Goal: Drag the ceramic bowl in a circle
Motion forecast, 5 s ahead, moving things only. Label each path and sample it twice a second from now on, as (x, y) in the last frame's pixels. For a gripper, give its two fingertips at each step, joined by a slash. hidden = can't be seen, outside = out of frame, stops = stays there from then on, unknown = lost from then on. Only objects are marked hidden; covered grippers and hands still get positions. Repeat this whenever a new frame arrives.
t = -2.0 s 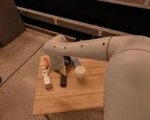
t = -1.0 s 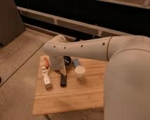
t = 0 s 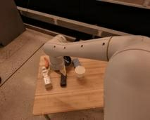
robot's right gripper: (51, 76)/(65, 75) (50, 69)/(64, 69) (50, 64)/(64, 63) (53, 62)/(67, 61) (57, 60)/(70, 60) (62, 59)/(74, 59) (66, 63)/(77, 64) (62, 64)/(72, 67) (61, 65)/(71, 68) (61, 66)/(71, 68) (64, 67)/(72, 70)

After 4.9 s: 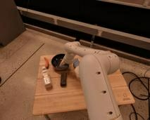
black ceramic bowl: (61, 62) (60, 62) (58, 64) (59, 67) (65, 66) (63, 63) (59, 60) (56, 61) (53, 64) (55, 68) (66, 68)
small plastic bottle: (47, 78) (47, 78) (47, 78) (46, 78) (46, 78) (46, 78) (46, 78) (46, 78) (46, 79) (44, 80) (44, 81)
robot's right gripper: (62, 67)/(72, 70) (67, 68)/(70, 69) (65, 69)/(68, 70) (69, 71)/(72, 72) (75, 71)/(78, 72) (73, 66)/(76, 66) (66, 65)/(69, 66) (64, 66)/(67, 67) (61, 67)/(64, 67) (67, 70)/(70, 71) (75, 71)/(78, 72)

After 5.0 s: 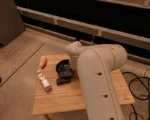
black ceramic bowl: (66, 68) (64, 65) (61, 64) (56, 65) (53, 65) (59, 64) (65, 63) (58, 61) (56, 61) (55, 62) (56, 63)
robot's right gripper: (75, 71)/(78, 72) (74, 67)/(77, 67) (69, 65)/(72, 65) (63, 65)/(66, 65) (65, 69)/(68, 68) (75, 69)/(79, 69) (73, 66)/(76, 66) (66, 62)/(69, 62) (65, 62)/(68, 62) (65, 65)/(68, 65) (67, 67)/(71, 67)

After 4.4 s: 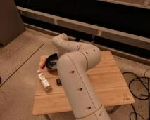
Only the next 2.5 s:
black ceramic bowl: (55, 62) (56, 63) (58, 64) (59, 65) stops
robot's right gripper: (64, 64)/(67, 65) (67, 66)/(71, 67) (67, 67)/(71, 67) (67, 67)/(71, 67) (68, 67)/(71, 67) (65, 66)/(73, 67)

